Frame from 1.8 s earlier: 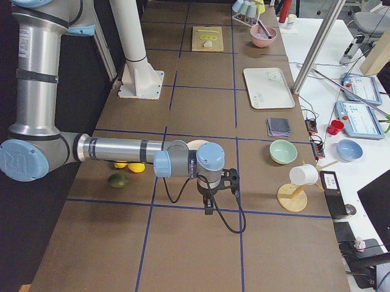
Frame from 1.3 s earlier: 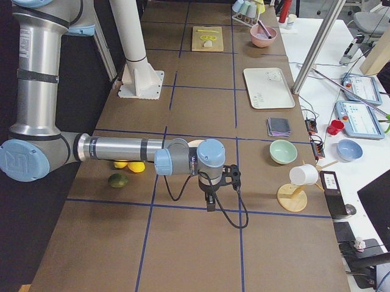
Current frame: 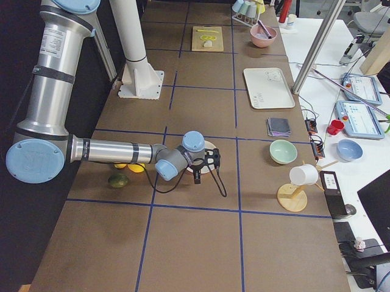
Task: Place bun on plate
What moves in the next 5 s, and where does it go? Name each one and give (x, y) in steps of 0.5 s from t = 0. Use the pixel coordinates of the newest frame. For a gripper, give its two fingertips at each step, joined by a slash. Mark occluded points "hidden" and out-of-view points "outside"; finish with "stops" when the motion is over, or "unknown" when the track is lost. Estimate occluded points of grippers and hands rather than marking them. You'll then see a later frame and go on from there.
cream round plate: (199, 156) (199, 153) (198, 150) (197, 146) (201, 125) (205, 102) (209, 83) stops
robot's right gripper: (197, 165)/(198, 181) (196, 167)/(197, 181) (196, 171)/(197, 175) (199, 158)/(200, 159) (213, 120)/(213, 120) (213, 94)/(213, 95) (208, 94)/(208, 94) (210, 91)/(209, 96) (226, 88)/(225, 99) (244, 112)/(250, 126) (233, 159)/(241, 177)

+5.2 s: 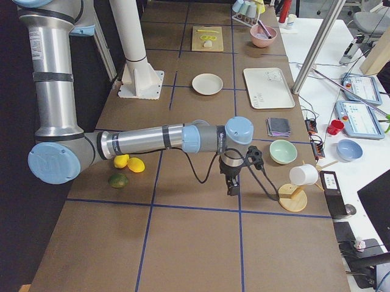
small white bun: (208, 44) (208, 44) (208, 44) (208, 44) (208, 44) (210, 44) (210, 51) (208, 67) (206, 82) stops
robot's left gripper: outside/(220, 2) (225, 6)/(223, 11) (218, 28)/(217, 33) (212, 39)/(211, 45) (210, 43)/(209, 47) (210, 44)/(210, 47) (216, 50)/(216, 53) (215, 71)/(215, 74) (208, 84)/(208, 88) (209, 79)/(209, 86) (218, 54)/(216, 61)
robot's right gripper: (224, 173)/(231, 192) (213, 183)/(217, 204) stops

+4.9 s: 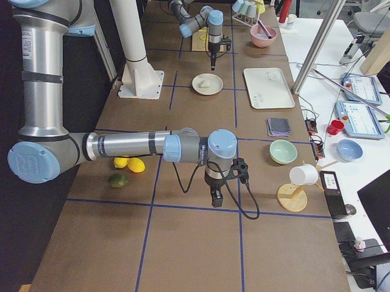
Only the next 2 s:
robot's left gripper: (215, 62)/(214, 69) (229, 23)/(225, 30) outside/(223, 4) outside outside

